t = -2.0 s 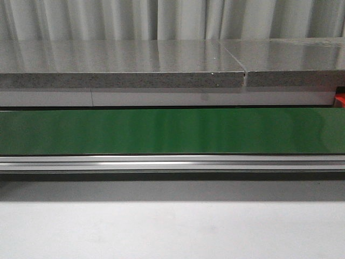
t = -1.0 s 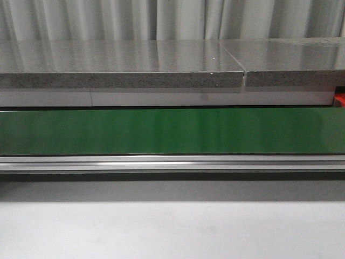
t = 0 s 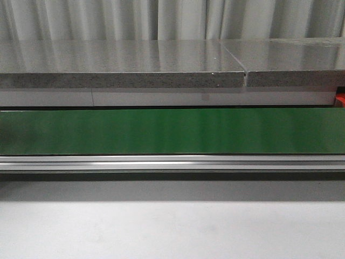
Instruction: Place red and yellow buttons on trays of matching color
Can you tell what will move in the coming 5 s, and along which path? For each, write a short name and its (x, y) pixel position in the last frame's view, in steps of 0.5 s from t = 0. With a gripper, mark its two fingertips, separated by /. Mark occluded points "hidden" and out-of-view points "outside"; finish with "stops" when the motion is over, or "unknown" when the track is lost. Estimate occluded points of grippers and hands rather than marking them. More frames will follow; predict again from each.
red mushroom push button: hidden hidden (1, 113) (7, 113) (23, 113) (44, 112) (65, 112) (86, 112) (106, 112) (126, 112) (147, 112)

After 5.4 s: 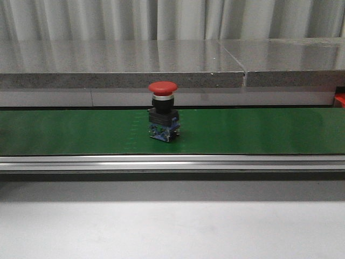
red mushroom push button: (164, 112) (185, 111) (206, 111) (226, 111) (248, 111) (269, 110) (290, 110) (312, 110) (329, 110) hidden hidden
yellow mushroom push button: hidden (1, 112) (18, 111) (35, 111) (55, 111) (75, 111) (95, 110) (116, 110) (136, 110) (156, 110) (177, 110)
robot's right gripper: outside outside outside outside outside outside outside (315, 93)/outside (323, 93)/outside outside outside

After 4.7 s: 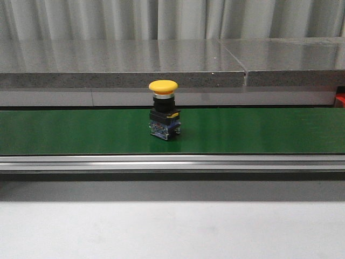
yellow mushroom push button: (164, 110) (186, 110) (208, 110) (227, 110) (248, 110) (271, 109) (293, 109) (310, 106) (336, 91) hidden hidden
robot's right gripper: outside outside outside outside outside (344, 101)/outside (297, 108)/(332, 100) (302, 108)/(320, 104) outside outside outside

